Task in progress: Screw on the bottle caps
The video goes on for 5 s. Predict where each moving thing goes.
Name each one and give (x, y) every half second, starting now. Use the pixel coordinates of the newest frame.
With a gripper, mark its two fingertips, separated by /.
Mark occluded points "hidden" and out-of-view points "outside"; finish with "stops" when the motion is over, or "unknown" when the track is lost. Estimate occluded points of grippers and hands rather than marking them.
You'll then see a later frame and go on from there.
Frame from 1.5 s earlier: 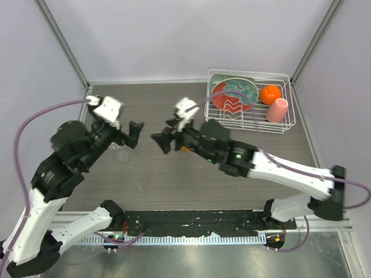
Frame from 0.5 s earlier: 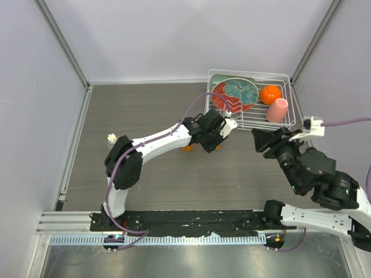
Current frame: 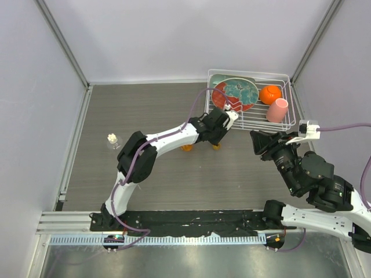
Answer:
orange bottle cap: (216, 145) (217, 146) (218, 146) (206, 139) (180, 124) (194, 141) (196, 147) (196, 149) (196, 148) (196, 149) (202, 146)
robot's left gripper: (217, 139)/(219, 140) (211, 141)/(216, 145) (215, 144)/(216, 144) (209, 146)/(209, 146) (179, 120)/(179, 120) (193, 137)/(193, 137) (194, 144)/(194, 144) (194, 144)/(194, 144) (193, 143)/(193, 143) (192, 144)/(192, 145) (189, 139)/(193, 147)
robot's right gripper: (250, 131)/(257, 131) (249, 132)/(256, 132) (247, 134)/(253, 134) (248, 134)/(253, 135) (212, 137)/(224, 142) (203, 134)/(199, 143) (199, 133)/(191, 141) (194, 135)/(188, 140) (191, 137)/(188, 140) (191, 138)/(189, 141) (195, 138)/(194, 140)

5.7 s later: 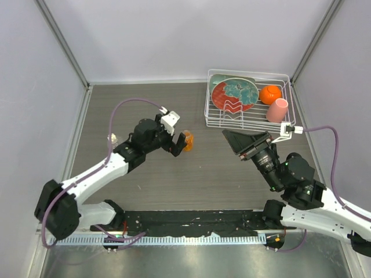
orange bottle: (186, 141) (186, 141) (186, 141) (186, 141) (186, 149) (182, 171) (184, 178) (189, 179) (190, 181) stops
robot's left gripper: (172, 130)/(187, 144) (182, 125)/(197, 136) (183, 130)/(198, 139) (181, 136)/(191, 143) (184, 142)/(190, 150) (181, 170)/(183, 180) (183, 172)/(187, 188) (182, 170)/(187, 188) (182, 169)/(188, 188) (177, 176)/(182, 194) (184, 171)/(183, 191)
robot's right gripper: (223, 130)/(226, 131) (229, 131)/(234, 131) (233, 131)/(238, 131) (237, 133)/(242, 133) (235, 133)/(240, 134) (234, 131)/(239, 131) (232, 130)/(237, 131) (230, 130)/(236, 130) (228, 130)/(234, 130) (227, 130)/(233, 130) (223, 131)/(229, 131)

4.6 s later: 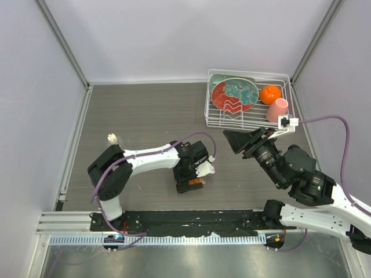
orange bottle: (191, 182) (191, 183) (191, 184) (191, 183) (177, 145) (174, 160) (178, 165) (176, 174) (173, 173) (171, 173) (170, 172)
robot's left gripper: (179, 174)/(182, 193) (184, 170)/(181, 190) (185, 171)/(181, 191) (184, 175)/(182, 190) (177, 142)/(180, 159) (173, 155)/(179, 172) (184, 164)/(188, 182) (184, 168)/(184, 188) (183, 169)/(183, 189) (182, 166)/(183, 186) (181, 166)/(182, 185)
robot's right gripper: (224, 131)/(231, 131) (223, 131)/(230, 131) (225, 131)/(232, 131) (226, 132)/(232, 131) (236, 122)/(242, 121) (207, 123)/(215, 120) (185, 140)/(193, 134) (172, 151)/(179, 142) (163, 157)/(170, 148) (162, 160)/(169, 151) (160, 162)/(167, 152)

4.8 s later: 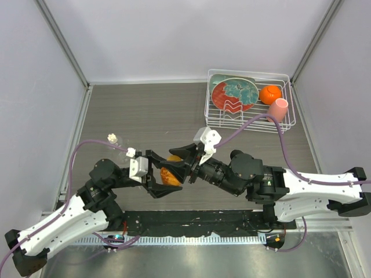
orange bottle: (170, 173) (170, 172) (170, 171) (168, 167) (168, 163) (167, 164) (165, 175) (162, 194) (160, 200) stops
orange bottle cap: (174, 160) (173, 159) (171, 158) (169, 156) (168, 153) (166, 153) (164, 166) (160, 187) (158, 195) stops
robot's left gripper: (181, 166)/(183, 185) (180, 165)/(182, 183) (179, 165)/(182, 182) (179, 162)/(182, 180) (178, 159)/(182, 176) (177, 157)/(181, 175) (179, 168)/(179, 187) (177, 192)/(167, 212) (176, 198)/(164, 217) stops
robot's right gripper: (162, 161)/(169, 151) (160, 159)/(168, 149) (159, 159)/(167, 149) (158, 164)/(169, 149) (160, 167)/(172, 149) (166, 168)/(179, 148) (186, 176)/(195, 151) (166, 202)/(167, 172) (154, 211)/(152, 180) (151, 211)/(149, 184) (151, 208)/(149, 184)

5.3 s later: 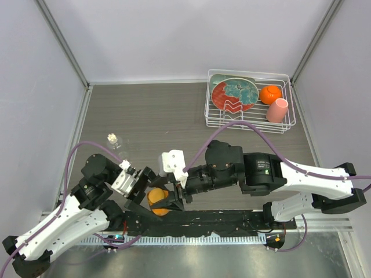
orange bottle: (159, 202) (162, 194) (166, 174) (164, 160) (160, 153) (156, 149) (166, 182) (163, 192) (162, 193) (164, 186) (166, 168)
orange bottle cap: (155, 195) (160, 186) (165, 165) (165, 153) hidden (157, 140) (166, 175) (163, 185) (161, 186) (162, 177) (167, 157)
robot's left gripper: (175, 198)/(163, 218) (177, 192)/(167, 212) (178, 165)/(178, 185) (171, 153)/(178, 169) (166, 147)/(175, 162) (165, 143)/(173, 158) (179, 180)/(174, 199) (177, 188)/(169, 207) (176, 189)/(168, 208) (177, 183)/(171, 203) (175, 158)/(178, 175)
robot's right gripper: (151, 205)/(149, 186) (154, 194)/(154, 180) (156, 168)/(161, 156) (160, 152)/(169, 145) (158, 145)/(169, 139) (160, 155)/(177, 141) (175, 189)/(176, 161) (157, 200)/(154, 178) (157, 196)/(155, 178) (157, 187)/(156, 173) (161, 158)/(167, 148)

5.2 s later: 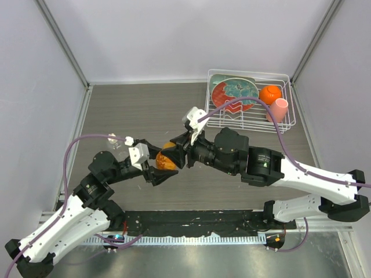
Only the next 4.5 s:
orange bottle: (166, 159) (160, 150) (160, 152) (164, 186) (162, 192) (161, 191) (161, 191) (161, 190) (162, 187) (162, 186)
orange bottle cap: (169, 148) (162, 139) (161, 141) (165, 178) (162, 184) (161, 184) (161, 183) (161, 182) (161, 179) (162, 178)
robot's left gripper: (172, 152)/(177, 169) (164, 145)/(173, 159) (166, 144)/(174, 159) (177, 181)/(171, 201) (176, 187)/(167, 206) (176, 186)/(167, 206) (175, 186)/(167, 206) (175, 185)/(168, 205) (176, 183)/(169, 203) (176, 182)/(169, 202)
robot's right gripper: (163, 151)/(170, 142) (156, 140)/(166, 135) (164, 155)/(181, 137) (166, 184)/(170, 159) (160, 195)/(158, 170) (154, 196)/(152, 179) (156, 196)/(155, 171) (156, 192)/(155, 170) (155, 189)/(155, 175) (156, 190)/(156, 169)

